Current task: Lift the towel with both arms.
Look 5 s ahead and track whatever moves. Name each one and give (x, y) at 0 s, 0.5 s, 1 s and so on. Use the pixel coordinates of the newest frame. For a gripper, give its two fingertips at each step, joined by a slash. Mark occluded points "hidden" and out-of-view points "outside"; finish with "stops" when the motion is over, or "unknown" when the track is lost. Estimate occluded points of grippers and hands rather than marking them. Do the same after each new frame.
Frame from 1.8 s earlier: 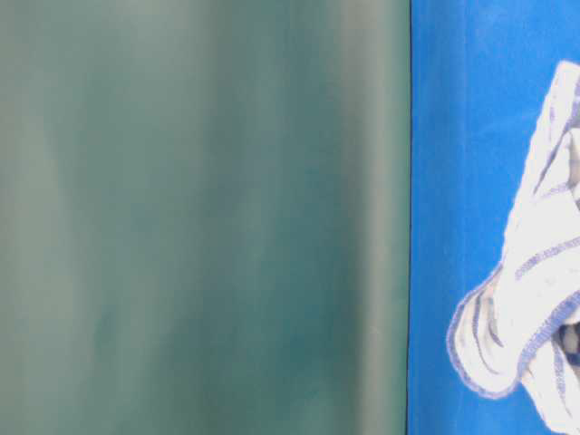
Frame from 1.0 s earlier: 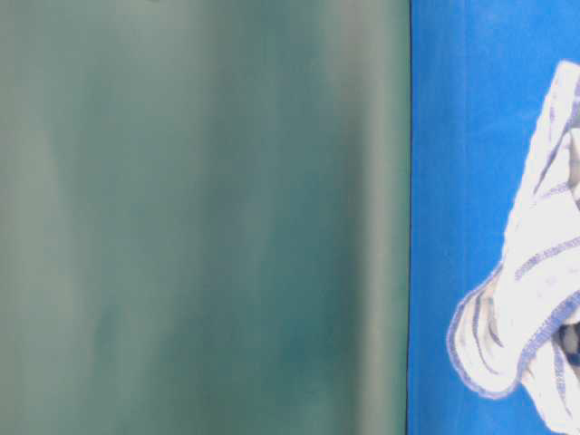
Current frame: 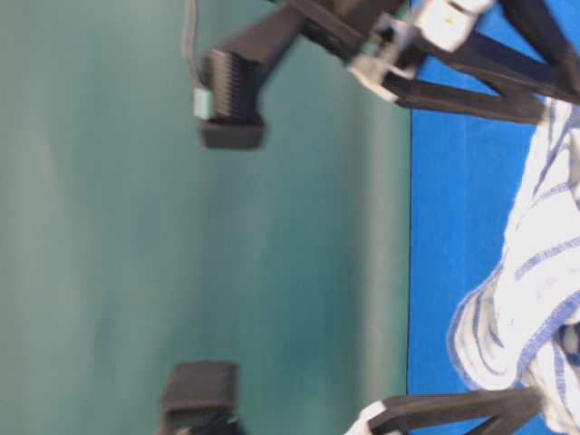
white towel with blue stripes: (542, 272) (553, 279) (555, 281) (517, 259) (244, 240) (339, 243) (438, 246) (538, 249) (541, 251) (542, 253) (543, 256)
right gripper: (542, 112)/(578, 95) (567, 155)/(578, 140) (578, 179)/(578, 174) (494, 138)/(499, 131) (193, 111)/(200, 104) (162, 117)/(170, 108) (135, 123)/(144, 113) (108, 129)/(118, 119) (286, 137)/(307, 115) (468, 144)/(501, 112) (552, 152)/(578, 124)
left gripper: (540, 395)/(566, 433) (578, 377)/(578, 433) (578, 364)/(578, 374) (528, 422)/(535, 430) (227, 415)/(233, 423) (188, 400)/(194, 409) (152, 384)/(160, 395) (117, 368)/(125, 381) (305, 374)/(311, 403) (498, 381)/(503, 426) (577, 379)/(578, 419)

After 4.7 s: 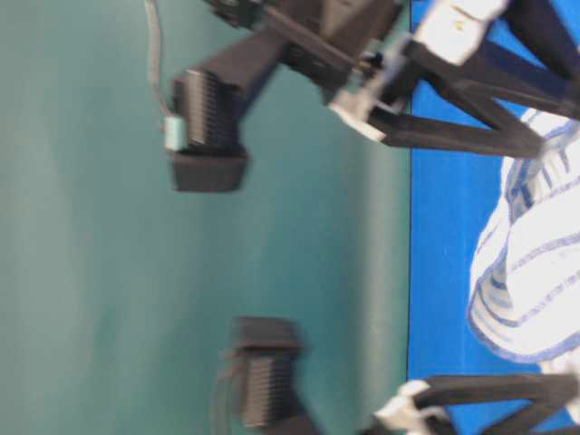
white towel with blue stripes: (542, 254) (544, 257) (545, 260) (438, 278) (302, 299) (249, 286) (238, 295) (306, 289) (515, 266) (546, 263) (546, 263)
right gripper: (541, 147)/(578, 111) (559, 156)/(578, 133) (576, 166)/(578, 156) (394, 159)/(397, 152) (159, 147)/(167, 139) (25, 139)/(32, 131) (25, 138)/(32, 130) (41, 138)/(48, 126) (111, 139)/(115, 113) (341, 153)/(386, 114) (549, 171)/(557, 159)
left gripper: (576, 383)/(578, 433) (578, 377)/(578, 409) (578, 370)/(578, 383) (400, 381)/(403, 390) (172, 396)/(180, 406) (52, 378)/(59, 390) (40, 373)/(48, 386) (49, 361)/(56, 391) (135, 361)/(144, 376) (389, 380)/(402, 395) (557, 393)/(559, 416)

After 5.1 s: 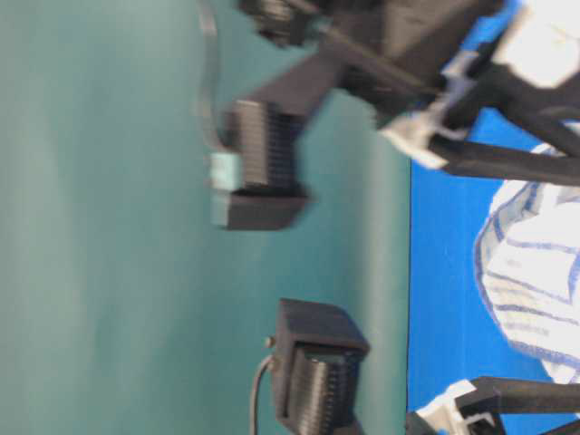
white towel with blue stripes: (546, 263) (534, 278) (521, 293) (508, 308) (329, 307) (248, 322) (254, 319) (393, 282) (557, 249) stops
right gripper: (578, 174)/(578, 168) (525, 175)/(527, 167) (469, 176)/(474, 167) (414, 177)/(421, 167) (130, 147)/(136, 138) (0, 118)/(0, 111) (0, 118)/(0, 111) outside outside (300, 116)/(317, 80) (499, 98)/(504, 65)
left gripper: (578, 395)/(578, 420) (526, 407)/(529, 425) (473, 418)/(478, 430) (419, 429)/(426, 433) (164, 415)/(171, 424) (34, 398)/(40, 408) (28, 387)/(35, 399) (30, 377)/(38, 393) (140, 388)/(151, 404) (352, 380)/(361, 401) (514, 347)/(517, 377)

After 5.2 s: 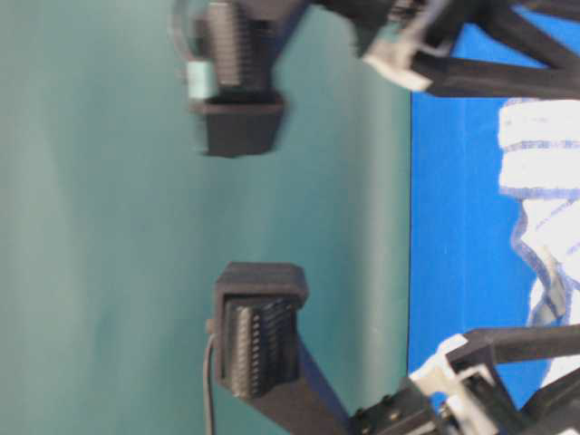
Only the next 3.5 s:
white towel with blue stripes: (557, 249) (557, 249) (555, 245) (474, 251) (308, 285) (248, 301) (279, 263) (304, 231)
right gripper: (578, 91)/(578, 59) (578, 95)/(578, 54) (578, 85)/(578, 65) (448, 86)/(452, 78) (257, 96)/(266, 88) outside outside outside
left gripper: (578, 334)/(578, 367) (578, 335)/(578, 381) (578, 355)/(578, 378) (428, 381)/(431, 391) (207, 401)/(215, 412) outside outside outside

